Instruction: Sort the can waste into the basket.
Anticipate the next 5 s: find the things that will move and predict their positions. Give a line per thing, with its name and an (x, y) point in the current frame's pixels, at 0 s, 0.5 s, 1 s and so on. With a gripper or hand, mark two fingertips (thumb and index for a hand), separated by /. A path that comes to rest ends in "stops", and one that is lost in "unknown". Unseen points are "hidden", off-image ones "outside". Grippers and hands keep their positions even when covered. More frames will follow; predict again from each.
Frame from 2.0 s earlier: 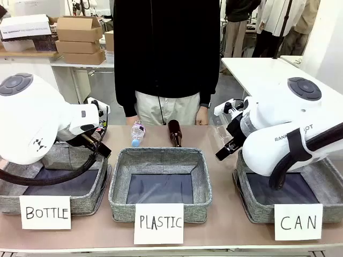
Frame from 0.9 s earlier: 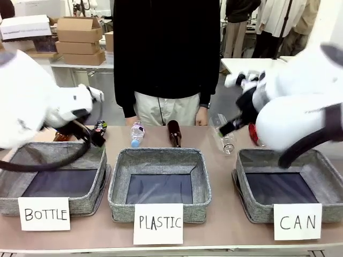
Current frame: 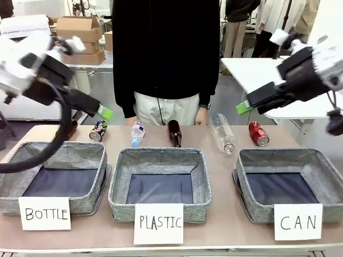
brown glass bottle: (64, 133) (64, 133) (63, 134) (91, 96) (148, 20) (126, 49) (46, 169) (57, 183) (62, 185) stops
hand on the left: (137, 128)/(133, 134) (130, 109)/(125, 111) (70, 124)/(51, 126) (96, 95)/(86, 101) (141, 19)/(150, 35) (123, 42)/(124, 57) (56, 164)/(29, 165) (77, 163)/(48, 163) (132, 124)/(128, 132) (125, 127)/(121, 134) (128, 127)/(123, 134)
hand on the right: (197, 125)/(200, 131) (197, 125)/(200, 131) (196, 125)/(200, 131) (195, 125)/(199, 131) (195, 125)/(198, 131) (197, 125)/(201, 131) (197, 123)/(201, 128) (196, 123)/(200, 128) (190, 125)/(193, 131) stops
robot's left gripper: (110, 117)/(96, 112) (46, 65)/(62, 90) (43, 64)/(60, 93) (40, 62)/(57, 90) stops
robot's right gripper: (259, 111)/(240, 110) (309, 113)/(318, 82) (306, 118)/(313, 89) (292, 122)/(282, 102) (293, 129)/(268, 125) (298, 130)/(272, 125) (282, 127)/(260, 125) (270, 131)/(251, 128) (261, 136)/(254, 135) (258, 136)/(256, 136) (262, 136)/(253, 135)

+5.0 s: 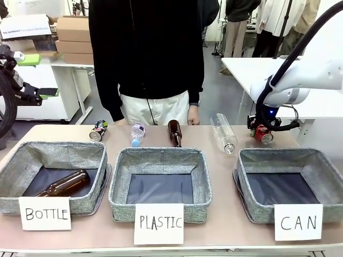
large clear plastic bottle: (223, 134) (224, 134) (225, 134) (177, 22) (167, 24) (152, 180) (162, 184) stops
red soda can: (262, 132) (295, 138) (329, 153) (325, 156) (304, 188) (292, 192) stops
hand on the left: (128, 127)/(123, 134) (134, 127)/(130, 134) (139, 127)/(135, 134) (136, 128)/(132, 134) (134, 127)/(130, 134) (131, 126)/(126, 133) (130, 126)/(125, 133) (130, 127)/(125, 134) (129, 127)/(124, 134) (126, 127)/(122, 134) (133, 125)/(128, 132)
hand on the right: (189, 124)/(192, 130) (201, 128)/(214, 131) (212, 132)/(233, 132) (189, 13)/(167, 34) (180, 6)/(159, 33) (151, 170)/(168, 186) (162, 134)/(178, 156) (186, 120)/(192, 125) (186, 123)/(189, 129) stops
robot's left gripper: (40, 62)/(57, 90) (40, 62)/(57, 90) (40, 62)/(57, 90) (40, 62)/(57, 90) (40, 62)/(57, 90) (40, 62)/(57, 90) (40, 62)/(57, 90) (40, 62)/(57, 90) (40, 62)/(57, 90) (41, 64)/(57, 91) (78, 91)/(66, 97)
robot's right gripper: (262, 136)/(253, 135) (271, 124)/(261, 124) (321, 158)/(317, 164) (318, 159)/(317, 167) (312, 151)/(312, 162) (312, 146)/(312, 159) (275, 116)/(280, 109) (248, 94)/(259, 75) (255, 97)/(265, 80) stops

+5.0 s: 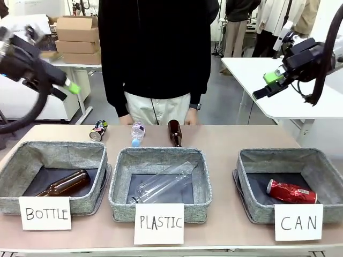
black and green can: (99, 131) (99, 131) (99, 131) (99, 131) (99, 131) (99, 131) (99, 131) (94, 124) (82, 107) (66, 96) (29, 108)
small plastic bottle with blue cap: (138, 133) (138, 133) (151, 100) (157, 18) (157, 37) (137, 162) (133, 185) stops
hand on the left: (133, 125)/(128, 132) (148, 119)/(132, 125) (157, 99)/(144, 102) (166, 24)/(156, 20) (168, 43)/(156, 44) (152, 152)/(128, 158) (156, 136)/(140, 144) (161, 86)/(157, 90) (143, 108)/(139, 114) (130, 126)/(125, 133) (131, 127)/(126, 134)
hand on the right: (185, 125)/(189, 131) (192, 126)/(196, 132) (193, 126)/(196, 132) (192, 126)/(196, 132) (194, 127)/(197, 133) (196, 126)/(200, 132) (198, 125)/(202, 131) (194, 125)/(198, 131) (189, 124)/(193, 129) stops
robot's left gripper: (78, 91)/(66, 97) (67, 102)/(46, 99) (71, 104)/(51, 100) (98, 110)/(79, 110) (108, 131)/(90, 132) (108, 138)/(94, 138) (105, 137)/(97, 137) (103, 137)/(99, 137) (98, 128)/(97, 128) (75, 107)/(74, 107) (31, 128)/(29, 128)

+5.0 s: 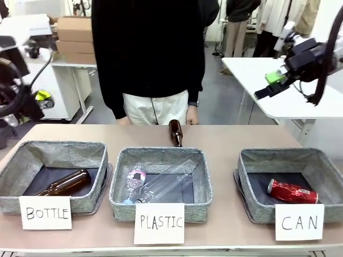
black and green can: (29, 108) (76, 108) (208, 126) (276, 163) (277, 165) (276, 173) (281, 201) stops
brown glass bottle: (175, 134) (175, 134) (174, 131) (170, 100) (166, 25) (166, 25) (167, 24) hidden (166, 26) (159, 23) (149, 20)
hand on the left: (131, 127)/(126, 134) (134, 128)/(129, 134) (140, 128)/(135, 134) (140, 128)/(135, 134) (140, 128)/(135, 134) (139, 127)/(135, 134) (140, 127)/(135, 134) (140, 127)/(136, 134) (144, 123)/(140, 131) (146, 75)/(147, 84) (147, 18)/(154, 26)
hand on the right: (188, 124)/(191, 129) (183, 120)/(187, 127) (168, 117)/(178, 124) (166, 100)/(172, 111) (171, 18)/(167, 35) (171, 18)/(167, 35) (172, 17)/(168, 34) (172, 18)/(167, 34) (171, 19)/(167, 35) (173, 38)/(167, 55) (176, 61)/(167, 80)
robot's left gripper: (31, 128)/(29, 128) (81, 124)/(80, 124) (210, 140)/(209, 139) (277, 183)/(276, 181) (278, 182)/(269, 169) (278, 184)/(264, 164) (277, 182)/(262, 162) (237, 148)/(219, 137) (135, 110)/(121, 112) (64, 82)/(62, 103) (72, 85)/(69, 105)
robot's right gripper: (254, 98)/(264, 81) (289, 96)/(298, 82) outside outside outside outside outside outside (285, 95)/(282, 80) (248, 105)/(244, 78) (249, 103)/(245, 75)

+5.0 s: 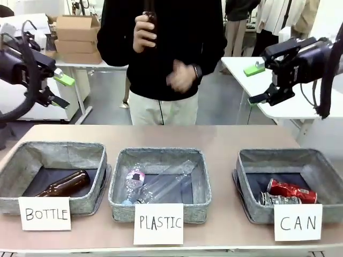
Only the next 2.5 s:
brown glass bottle: (149, 20) (101, 80) (41, 175) (46, 181) stops
hand on the left: (147, 18)/(154, 26) (109, 79)/(101, 90) (41, 172)/(26, 171) (54, 171)/(34, 174) (88, 151)/(74, 156) (121, 131)/(115, 138)
hand on the right: (176, 61)/(167, 80) (192, 124)/(195, 129) (191, 123)/(195, 128) (191, 123)/(195, 128) (188, 123)/(192, 129) (185, 124)/(189, 130)

